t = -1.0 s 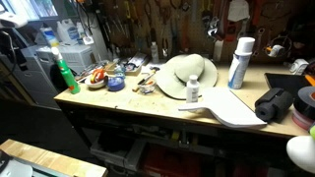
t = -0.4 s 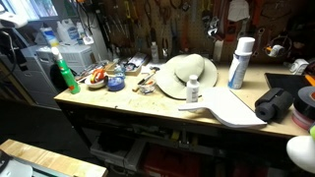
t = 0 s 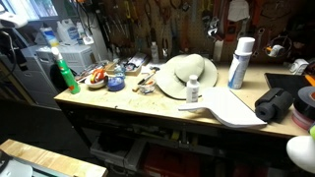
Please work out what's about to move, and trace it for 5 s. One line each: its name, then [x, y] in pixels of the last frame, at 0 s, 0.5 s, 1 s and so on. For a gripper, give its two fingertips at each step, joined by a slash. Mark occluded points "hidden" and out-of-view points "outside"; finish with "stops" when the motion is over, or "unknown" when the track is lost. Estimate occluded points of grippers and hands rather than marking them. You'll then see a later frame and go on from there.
gripper: [27, 70]/[17, 64] [43, 58]/[35, 53] [64, 49]/[61, 49] [68, 49]/[64, 49] [99, 54]/[88, 54] [116, 64]/[104, 62] [127, 62]/[116, 59] [147, 71]/[137, 67] [152, 77]/[145, 75] [151, 81]/[145, 79] [146, 77]/[144, 76]

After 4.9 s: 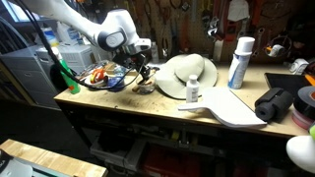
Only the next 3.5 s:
black marker: [144, 79] [129, 66] [115, 61] [106, 67] [110, 72] [114, 78] stops
gripper: [148, 80]/[145, 79] [138, 65]/[137, 65] [113, 62]/[111, 61] [108, 67]/[106, 66] [111, 74]/[109, 73] [119, 79]/[117, 78] [117, 81]/[115, 79] [119, 79]/[112, 73]

